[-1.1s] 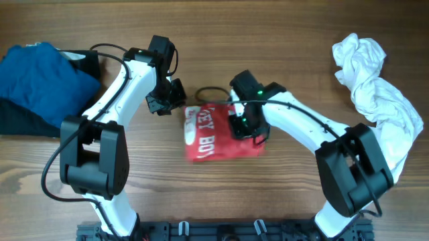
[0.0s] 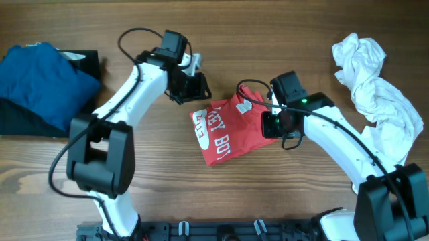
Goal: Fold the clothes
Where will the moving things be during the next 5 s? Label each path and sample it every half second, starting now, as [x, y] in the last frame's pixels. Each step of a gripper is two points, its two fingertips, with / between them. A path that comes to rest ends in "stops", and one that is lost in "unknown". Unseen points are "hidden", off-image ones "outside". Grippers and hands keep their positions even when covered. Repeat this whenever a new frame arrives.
red printed t-shirt: [233, 127] [228, 131] [227, 132] [202, 121] [130, 87] [69, 61] [50, 70] [39, 75] stops
robot's left gripper: [197, 95]/[208, 95] [194, 137]/[194, 137] [176, 107]/[205, 104] [215, 109]/[230, 111] [194, 83]/[194, 83] [28, 44]/[29, 44] outside [121, 112]/[153, 102] [106, 136]/[147, 138] [108, 142]/[148, 144] [108, 142]/[148, 144]
robot's right gripper: [264, 131]/[272, 131] [264, 117]/[273, 117] [268, 118]/[281, 117] [281, 112]/[296, 115] [283, 118]/[298, 121] [284, 123]/[299, 125] [284, 124]/[300, 127] [273, 97]/[305, 102] [310, 136]/[336, 153] [322, 128]/[348, 146] [292, 128]/[328, 121]

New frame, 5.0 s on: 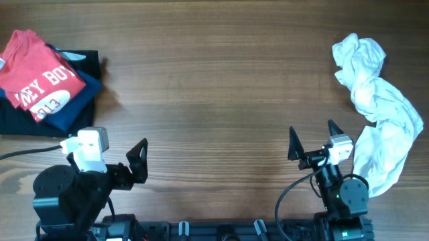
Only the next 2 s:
robot's left gripper: [108, 142]/[148, 144] [108, 142]/[148, 144] [113, 147]/[150, 149] [120, 128]/[156, 133] [120, 128]/[156, 133]

